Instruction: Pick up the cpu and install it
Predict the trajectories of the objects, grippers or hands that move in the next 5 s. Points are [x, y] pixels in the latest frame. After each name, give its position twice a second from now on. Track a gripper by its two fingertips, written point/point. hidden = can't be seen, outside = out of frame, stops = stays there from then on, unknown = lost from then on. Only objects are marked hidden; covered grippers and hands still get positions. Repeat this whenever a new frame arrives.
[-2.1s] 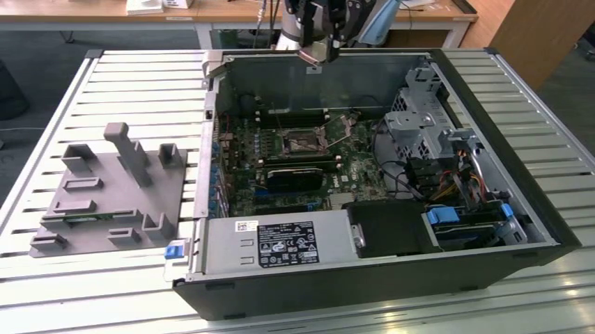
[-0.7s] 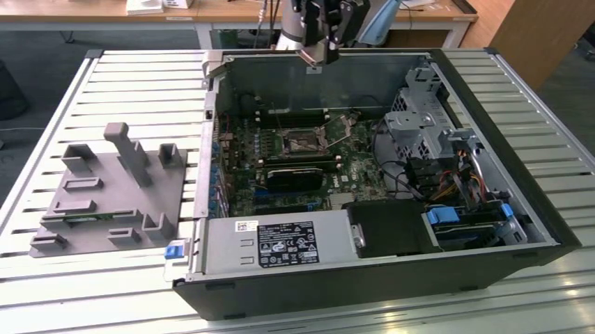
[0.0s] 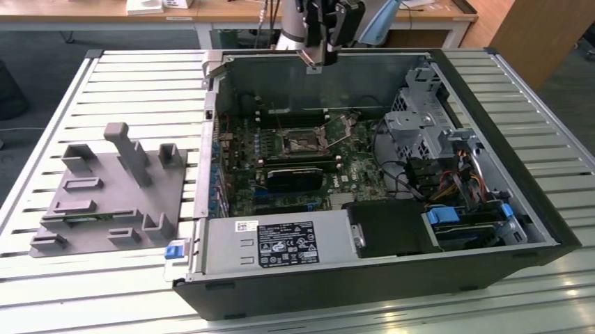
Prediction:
cpu with gray handle: [312, 57] [312, 59] [311, 61] [311, 63] [309, 68] [307, 73] [307, 76] [307, 79] [306, 81] [306, 84] [306, 86]
gripper: [327, 73]/[313, 57] [326, 74]/[314, 58] [324, 77]/[314, 60] [323, 80]/[314, 63] [320, 84]/[312, 67] [318, 90]/[311, 73] [318, 93]/[310, 76] [317, 95]/[310, 78] [316, 98]/[309, 81] [316, 101]/[309, 84] [316, 103]/[309, 86]

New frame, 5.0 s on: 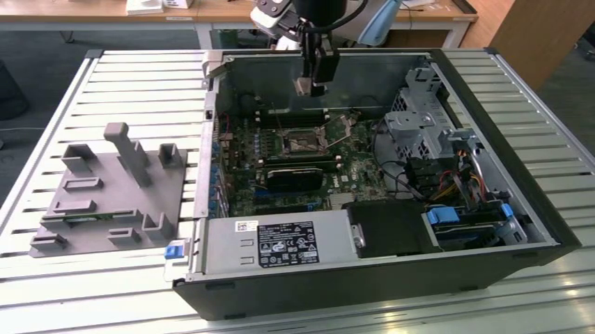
cpu with gray handle: [306, 86] [306, 89] [306, 91] [306, 92] [306, 93] [305, 93] [305, 94] [305, 96] [305, 98] stops
gripper: [316, 103]/[309, 86] [316, 106]/[310, 90] [315, 108]/[309, 91] [315, 109]/[309, 92] [315, 109]/[309, 92] [315, 110]/[309, 93] [315, 110]/[309, 94] [315, 111]/[309, 95] [315, 114]/[309, 97] stops

